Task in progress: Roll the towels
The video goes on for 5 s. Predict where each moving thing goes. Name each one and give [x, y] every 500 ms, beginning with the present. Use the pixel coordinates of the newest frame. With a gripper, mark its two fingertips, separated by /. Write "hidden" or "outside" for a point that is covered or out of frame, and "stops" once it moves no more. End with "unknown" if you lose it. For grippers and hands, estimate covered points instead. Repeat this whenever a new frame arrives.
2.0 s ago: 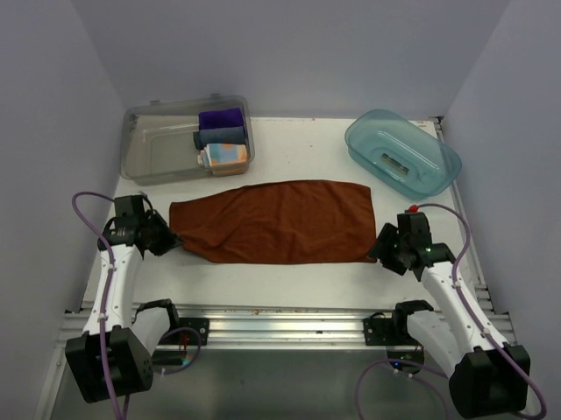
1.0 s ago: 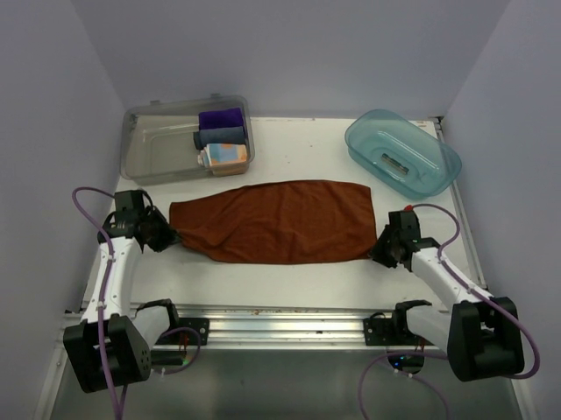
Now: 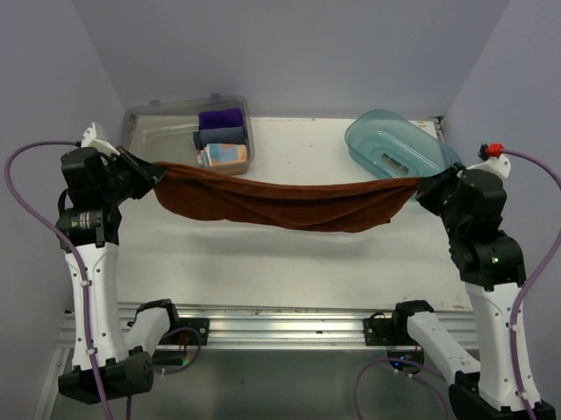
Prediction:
brown towel: [282, 203] [299, 205] [293, 235] [323, 225] [309, 224] [293, 237] [281, 252] [280, 248] [280, 248] [276, 253] [277, 258]
robot's left gripper: [165, 168]/[165, 168] [151, 152]/[151, 152] [129, 185]/[129, 185] [169, 172]/[169, 172] [158, 159]/[158, 159] [140, 189]/[140, 189] [183, 218]/[183, 218] [186, 216]/[186, 216] [183, 215]/[183, 215] [183, 235]/[183, 235] [178, 243]/[178, 243]
robot's right gripper: [424, 179]/[424, 179] [478, 186]/[478, 186] [495, 218]/[495, 218] [474, 210]/[474, 210] [495, 208]/[495, 208] [480, 225]/[480, 225] [393, 210]/[393, 210] [382, 198]/[382, 198] [382, 207]/[382, 207] [386, 244]/[386, 244] [392, 263]/[392, 263]

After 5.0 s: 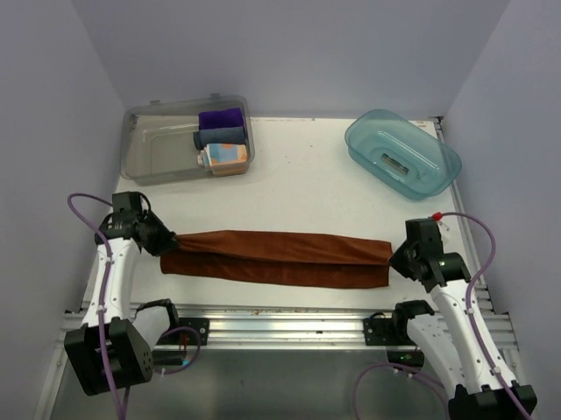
robot's left gripper: [178, 244]/[178, 244] [175, 254]/[175, 254] [171, 255]/[171, 255] [166, 260]/[180, 245] [177, 240]/[190, 228] [180, 243]/[185, 238] [186, 231]/[190, 226] [162, 222]/[172, 214] [170, 256]/[180, 246] [173, 245]/[173, 245] [167, 226]/[167, 226]
robot's right gripper: [392, 263]/[392, 263] [393, 271]/[393, 271] [392, 273]/[392, 273] [381, 268]/[395, 280] [377, 259]/[382, 262] [369, 254]/[376, 257] [373, 248]/[380, 252] [370, 239]/[378, 243] stops

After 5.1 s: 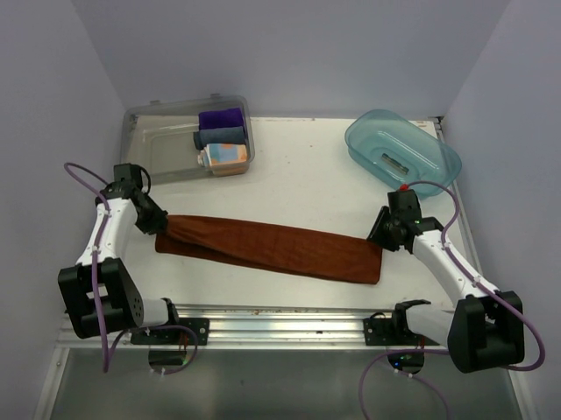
brown towel: [271, 249] [269, 249] [268, 249] [267, 249] [292, 246] [315, 247] [308, 250] [292, 251] [285, 251] stops
robot's left gripper: [162, 230]/[165, 226] [160, 223]/[173, 213] [192, 247]/[205, 241] [193, 247]/[204, 240] [218, 246]/[229, 241] [267, 260]/[279, 258] [232, 233]/[245, 228] [214, 258]/[226, 253] [222, 259]/[233, 254] [224, 259]/[234, 254] [219, 259]/[229, 253]
robot's right gripper: [369, 239]/[377, 243] [371, 244]/[380, 249] [372, 259]/[386, 267] [376, 269]/[377, 269] [401, 240]/[401, 240] [420, 223]/[420, 223] [369, 220]/[369, 220] [288, 231]/[288, 231] [255, 235]/[255, 235] [244, 236]/[244, 236] [231, 247]/[244, 242]

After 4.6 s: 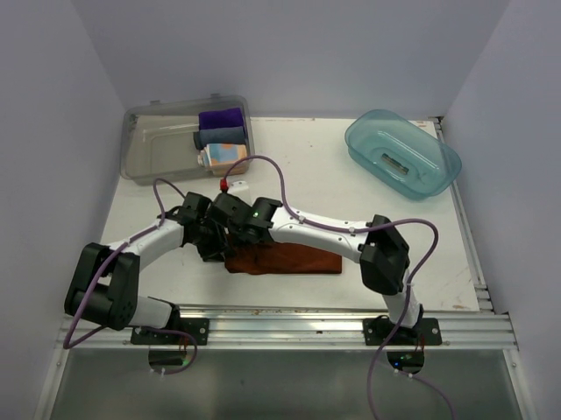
robot's left gripper: [224, 259]/[234, 254] [208, 257]/[219, 251] [218, 235]/[233, 233] [243, 240]/[259, 243] [247, 244]/[253, 245] [232, 235]/[232, 235] [217, 237]/[230, 234] [235, 238]/[244, 237] [229, 249]/[236, 247] [230, 240]/[237, 239] [224, 231]/[232, 230]
robot's right gripper: [242, 238]/[242, 238] [228, 245]/[243, 240] [300, 224]/[313, 224] [313, 238]/[327, 238] [314, 238]/[327, 238] [314, 238]/[327, 238] [314, 239]/[328, 239] [318, 234]/[324, 234] [321, 232]/[326, 232] [324, 249]/[329, 250] [330, 243]/[337, 244]

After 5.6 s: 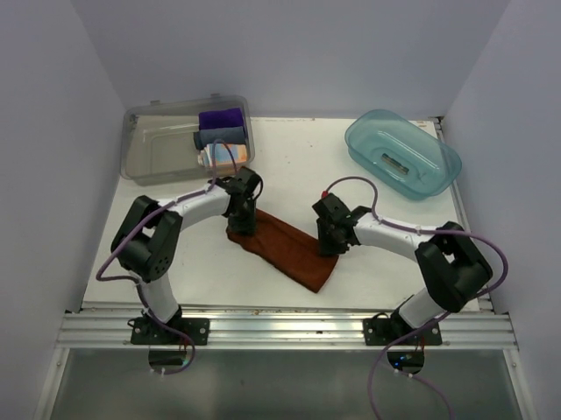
brown towel: [285, 247] [286, 242] [287, 241] [285, 242] [286, 246] [286, 246] [286, 246] [284, 239] [282, 231] [282, 231] [284, 239]
robot's left gripper: [246, 234]/[252, 234] [266, 204]/[274, 205] [260, 212]/[268, 213] [259, 271]/[266, 271] [257, 289]/[265, 290] [260, 294]/[269, 294] [267, 296]/[267, 296] [270, 284]/[270, 284] [267, 256]/[267, 256] [267, 252]/[267, 252] [253, 274]/[264, 273]
robot's right gripper: [321, 254]/[328, 254] [302, 274]/[309, 273] [310, 267]/[319, 266] [316, 276]/[322, 275] [308, 282]/[314, 282] [306, 289]/[318, 289] [310, 293]/[313, 293] [310, 284]/[311, 284] [302, 260]/[303, 260] [304, 253]/[305, 253] [310, 278]/[321, 277]

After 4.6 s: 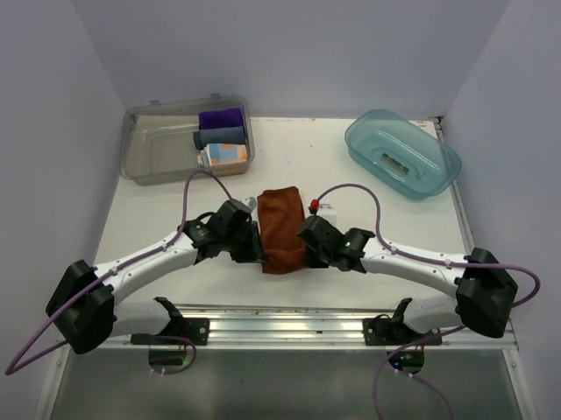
robot's left gripper: [263, 260]/[267, 260] [260, 271]/[265, 270] [268, 274]/[268, 274] [274, 260]/[274, 260] [260, 253]/[260, 253] [247, 273]/[258, 272] [256, 276]/[260, 275] [260, 276]/[260, 276] [252, 283]/[263, 281] [258, 284]/[264, 283] [261, 280]/[261, 280]
robot's right gripper: [306, 260]/[307, 260] [309, 272]/[313, 271] [305, 261]/[306, 261] [299, 252]/[301, 252] [302, 258]/[305, 258] [300, 279]/[309, 279] [300, 281]/[309, 280] [304, 280]/[304, 280] stops

